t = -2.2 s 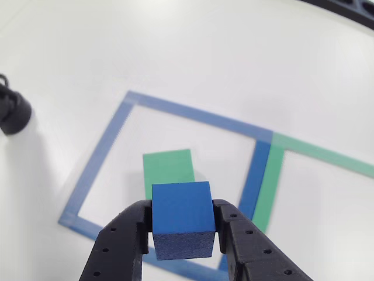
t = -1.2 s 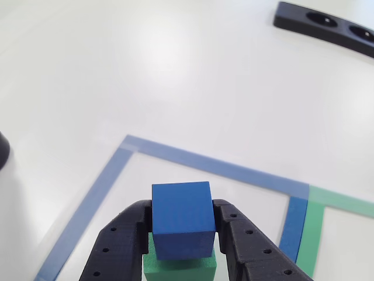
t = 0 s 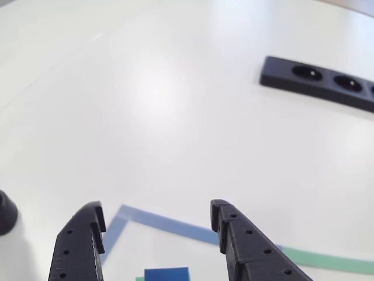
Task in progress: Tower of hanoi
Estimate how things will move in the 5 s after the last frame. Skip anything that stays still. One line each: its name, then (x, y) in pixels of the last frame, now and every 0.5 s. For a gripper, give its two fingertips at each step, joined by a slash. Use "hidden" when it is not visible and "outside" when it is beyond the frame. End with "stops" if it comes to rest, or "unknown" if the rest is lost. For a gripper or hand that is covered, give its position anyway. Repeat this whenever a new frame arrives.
small blue cube: (168, 279) (117, 200) hidden hidden hidden hidden hidden hidden hidden hidden hidden
green cube: (165, 280) (124, 203) hidden hidden hidden hidden hidden hidden hidden hidden hidden
salmon pink block: hidden hidden hidden hidden (166, 107) (113, 172) (89, 183) (109, 225) (119, 227) (134, 218) (146, 217)
black robot gripper: (98, 203)/(214, 201) (180, 203)/(214, 201) (140, 204)/(214, 201) (100, 204)/(214, 201) (63, 207)/(214, 201) (32, 214)/(214, 201) (23, 214)/(214, 200) (23, 214)/(214, 200) (29, 212)/(214, 200) (43, 210)/(214, 200) (77, 204)/(214, 200)

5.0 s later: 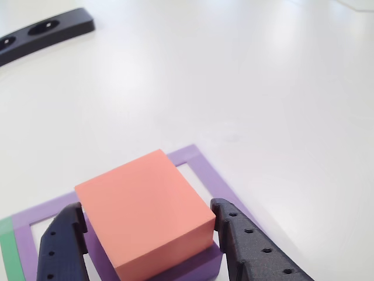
small blue cube: hidden hidden hidden hidden (67, 174) (45, 180) (8, 189) hidden hidden hidden hidden
green cube: hidden hidden hidden hidden (74, 176) (50, 183) (11, 195) hidden hidden hidden hidden
salmon pink block: (146, 217) (159, 204) (159, 207) (159, 208) (159, 208) (159, 208) (159, 208) (159, 208) (159, 208) (158, 207) (175, 193)
black robot gripper: (77, 204)/(214, 200) (102, 201)/(216, 200) (101, 202)/(216, 200) (101, 202)/(216, 201) (101, 202)/(216, 201) (101, 202)/(216, 201) (101, 202)/(216, 201) (101, 202)/(216, 201) (100, 202)/(216, 201) (96, 202)/(216, 201) (119, 203)/(215, 201)

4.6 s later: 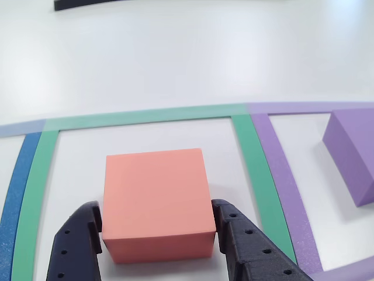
small blue cube: hidden hidden hidden (70, 163) (131, 121) (166, 122) (157, 164) (148, 176) (149, 195) (155, 214) (175, 226)
green cube: hidden hidden hidden (79, 167) (134, 128) (166, 131) (157, 177) (148, 194) (150, 216) (156, 237) (175, 251)
salmon pink block: (158, 207) (180, 190) (201, 173) (222, 157) (262, 145) (295, 171) (319, 227) (341, 244) (358, 261) (372, 276) (373, 280)
black robot gripper: (95, 203)/(216, 201) (124, 203)/(215, 201) (154, 203)/(215, 201) (183, 204)/(214, 201) (166, 202)/(214, 201) (132, 202)/(214, 201) (79, 205)/(214, 201) (51, 209)/(214, 201) (49, 209)/(214, 201) (53, 208)/(214, 201) (91, 204)/(215, 201)

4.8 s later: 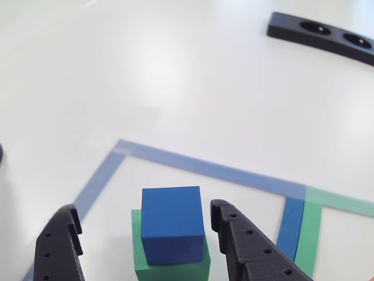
small blue cube: (172, 225) (179, 228) (183, 231) stops
green cube: (171, 249) (181, 253) (187, 255) (185, 271) (154, 246) (104, 201) (27, 225) hidden hidden hidden hidden
salmon pink block: (373, 280) hidden hidden hidden (292, 268) (225, 214) (128, 206) hidden hidden hidden hidden
black robot gripper: (72, 205)/(214, 201) (120, 203)/(215, 201) (149, 201)/(215, 201) stops

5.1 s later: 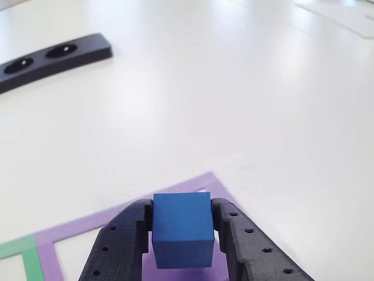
small blue cube: (183, 229) (182, 230) (174, 248) (204, 196) (266, 125) (339, 135) hidden hidden hidden hidden hidden
green cube: hidden hidden hidden hidden (38, 187) (109, 142) (121, 147) (120, 181) (122, 194) (122, 209) (139, 219)
salmon pink block: hidden hidden hidden hidden (145, 169) (226, 150) (268, 176) (305, 224) (337, 244) (363, 260) hidden
black robot gripper: (149, 200)/(215, 200) (132, 201)/(215, 200) (107, 202)/(214, 200) (135, 203)/(214, 201) (180, 203)/(214, 201) (168, 202)/(214, 201) (104, 205)/(214, 201) (37, 212)/(214, 201) (27, 215)/(214, 201) (25, 215)/(214, 201) (59, 210)/(214, 201)

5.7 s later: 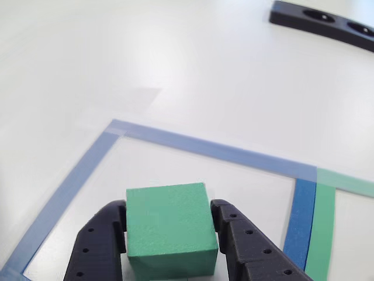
small blue cube: hidden hidden hidden hidden (299, 117) (315, 145) (342, 172) (369, 180) (373, 185) (373, 192) hidden
salmon pink block: hidden hidden (303, 255) (257, 220) (189, 166) (146, 197) (142, 240) (167, 248) (169, 254) (170, 259) (171, 256)

